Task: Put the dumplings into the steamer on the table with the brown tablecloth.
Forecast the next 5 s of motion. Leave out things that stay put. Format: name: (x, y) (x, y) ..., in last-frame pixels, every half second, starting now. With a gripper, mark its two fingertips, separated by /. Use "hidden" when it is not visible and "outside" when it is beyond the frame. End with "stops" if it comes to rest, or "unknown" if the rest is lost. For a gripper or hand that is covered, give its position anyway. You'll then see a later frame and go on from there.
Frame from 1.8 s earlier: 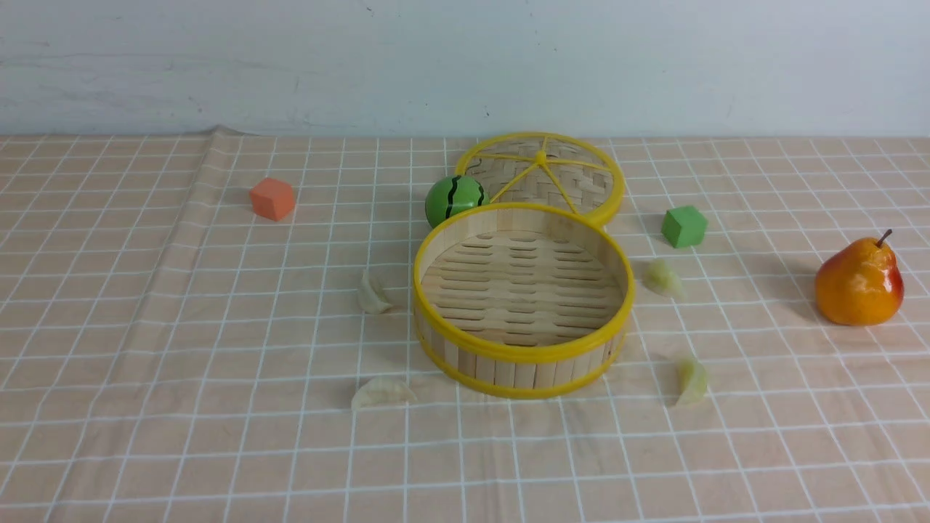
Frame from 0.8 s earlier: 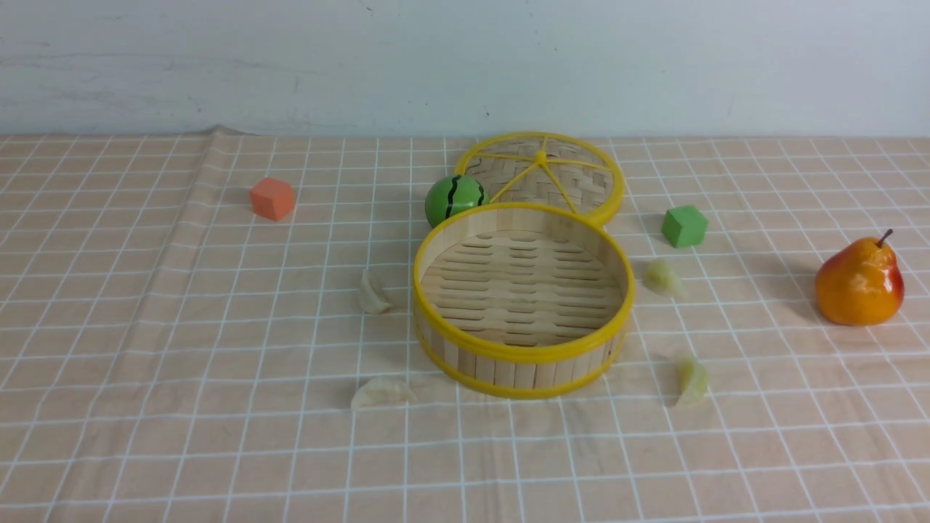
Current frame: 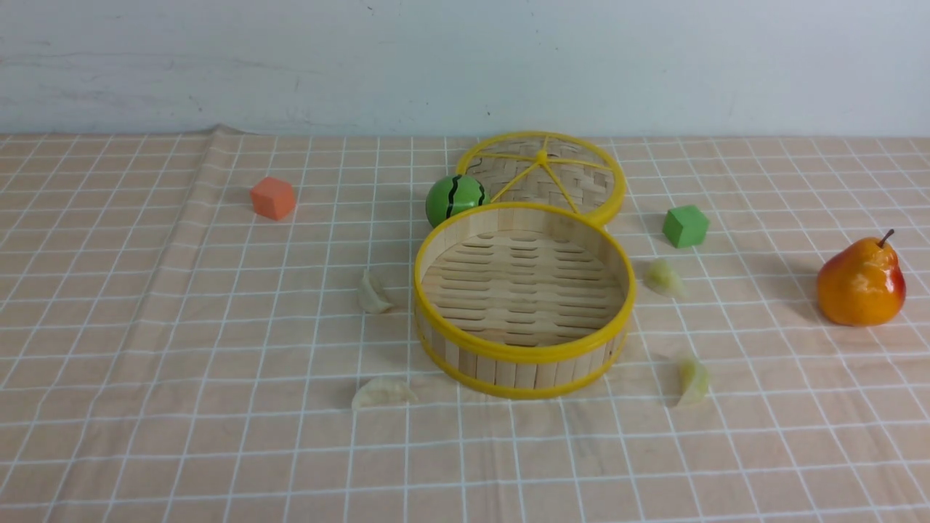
white dumpling: (375, 293) (375, 293) (375, 293) (375, 293) (371, 292) (383, 287) (459, 271) (456, 276) (460, 275) hidden hidden
white dumpling: (382, 392) (382, 392) (382, 392) (382, 392) (382, 392) (382, 392) (382, 392) (382, 392) (381, 394) hidden (466, 311)
robot's left gripper: outside outside (275, 283)/(275, 283) (335, 234)/(347, 232) (380, 281)/(412, 279) (380, 248)/(404, 245) (475, 250)/(500, 255) (387, 235)/(451, 245) (385, 355)/(432, 380) (407, 363)/(425, 372) (503, 259)/(522, 267)
robot's right gripper: outside outside outside (872, 439)/(873, 439) (795, 428)/(796, 428) (769, 421)/(771, 421) (764, 422)/(767, 421) (762, 425)/(766, 425) (752, 420)/(756, 419) (749, 418)/(754, 418) (742, 420)/(749, 419)

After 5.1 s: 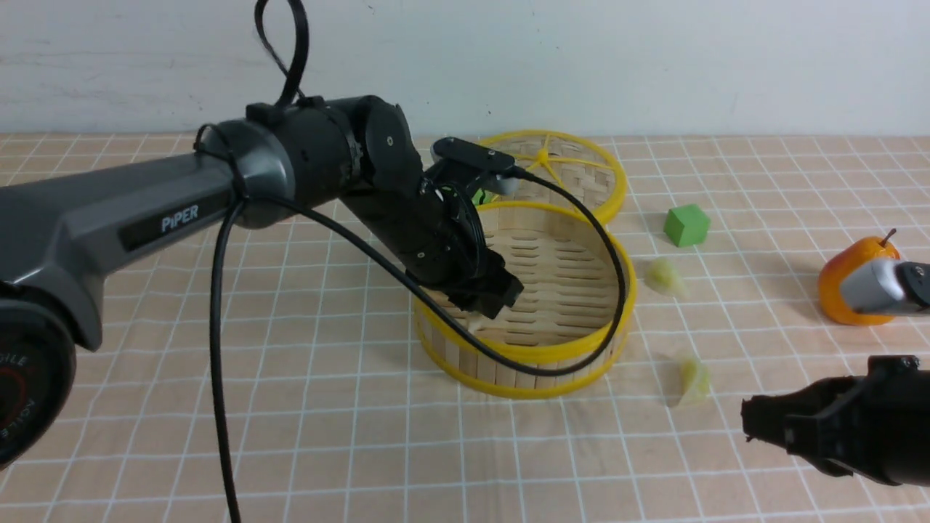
pale green dumpling: (664, 279) (664, 279) (664, 279) (664, 279) (667, 242) (617, 237) (539, 272) (538, 273) (538, 273) (538, 273) hidden
pale green dumpling: (692, 382) (692, 382) (692, 382) (692, 382) (692, 382) (692, 382) (692, 382) (692, 382) (687, 375) (597, 285) (541, 300)
robot's left gripper: (497, 275)/(523, 286) (431, 155)/(475, 166) (224, 192)/(224, 192) (13, 508)/(13, 508) outside (3, 475)/(3, 475) (29, 446)/(29, 446) (41, 435)/(42, 435) (58, 429)/(60, 429) stops
robot's right gripper: (740, 417)/(747, 417) (733, 403)/(746, 401) (660, 274)/(697, 269) (649, 266)/(671, 258) (643, 277)/(659, 270) (603, 168)/(618, 162) (522, 263)/(554, 244) (684, 274)/(735, 264) (669, 373)/(705, 368) (584, 243)/(603, 239) (517, 313)/(534, 297)

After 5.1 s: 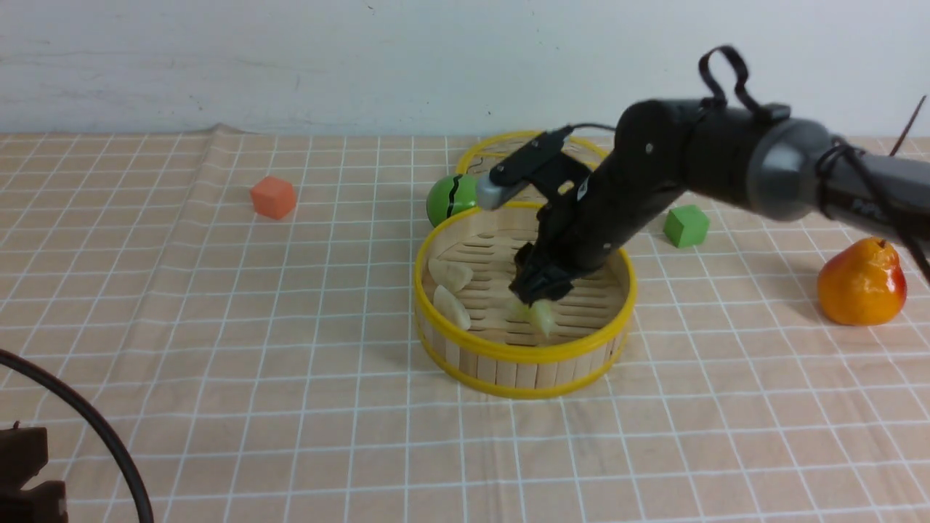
robot's left gripper: (59, 431)/(64, 431) (57, 430)/(64, 430) (55, 430)/(66, 430) (54, 430)/(67, 430) (53, 430)/(68, 430) (52, 431)/(69, 430) (51, 431)/(70, 430) (50, 431)/(71, 430) (31, 477)/(53, 477) outside outside
robot's right gripper: (518, 294)/(544, 272) outside outside (854, 502)/(855, 501) (896, 490)/(898, 489) outside outside outside stops

